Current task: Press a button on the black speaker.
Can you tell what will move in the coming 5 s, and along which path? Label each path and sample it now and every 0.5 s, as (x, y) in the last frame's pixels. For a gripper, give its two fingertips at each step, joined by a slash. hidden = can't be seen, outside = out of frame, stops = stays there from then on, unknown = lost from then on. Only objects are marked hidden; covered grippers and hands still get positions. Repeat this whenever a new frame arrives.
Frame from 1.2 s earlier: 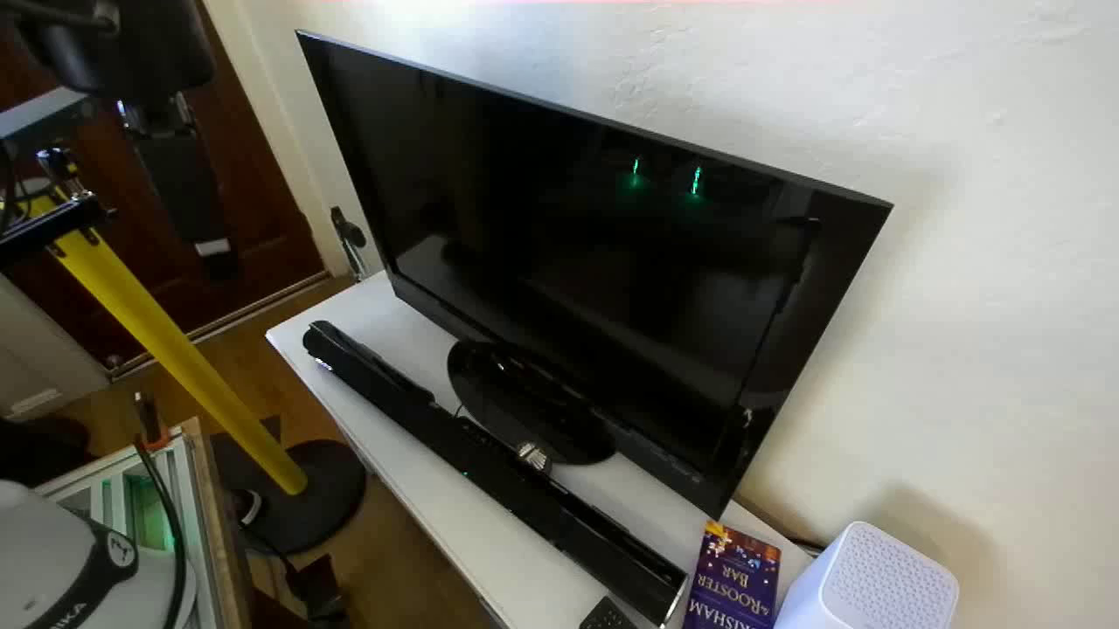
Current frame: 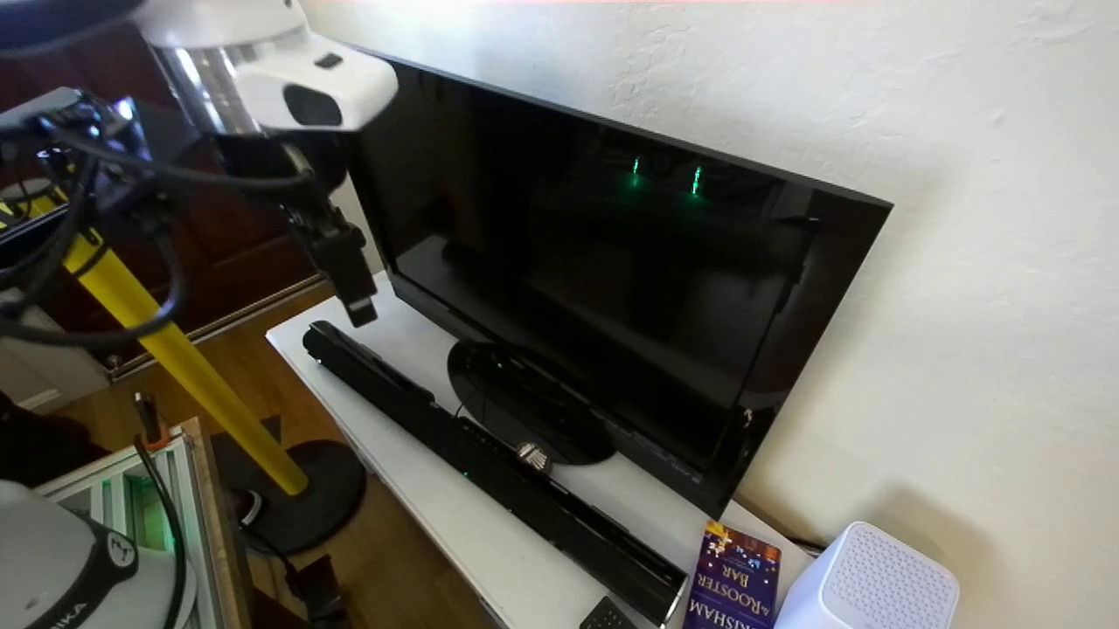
gripper: (366, 320)/(335, 273) (433, 377)/(394, 332) (448, 399)/(423, 376) (446, 402)/(441, 397) (448, 400)/(448, 400) (462, 405)/(462, 405) (485, 417)/(485, 416) (493, 431)/(492, 430) (492, 436)/(492, 435) (490, 439)/(489, 438) (490, 408)/(490, 408)

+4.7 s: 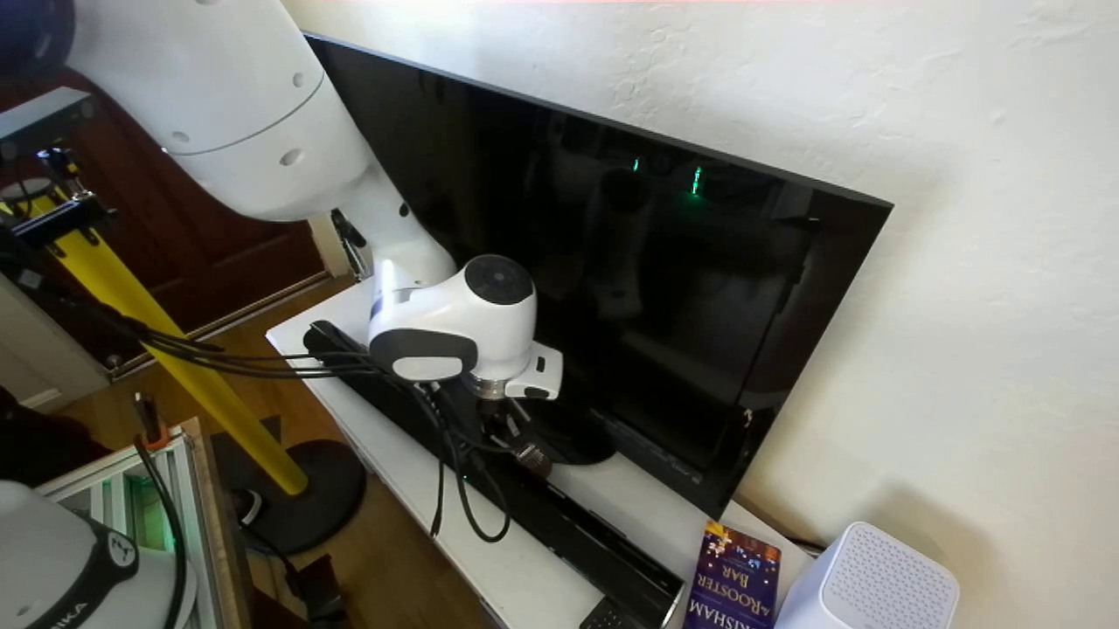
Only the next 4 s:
gripper: (490, 433)/(490, 433) (489, 403)/(489, 403) (488, 420)/(488, 420) (479, 430)/(479, 430) (478, 432)/(478, 432) (478, 434)/(478, 433) (478, 421)/(478, 421) (481, 404)/(464, 384) (461, 369)/(423, 323)

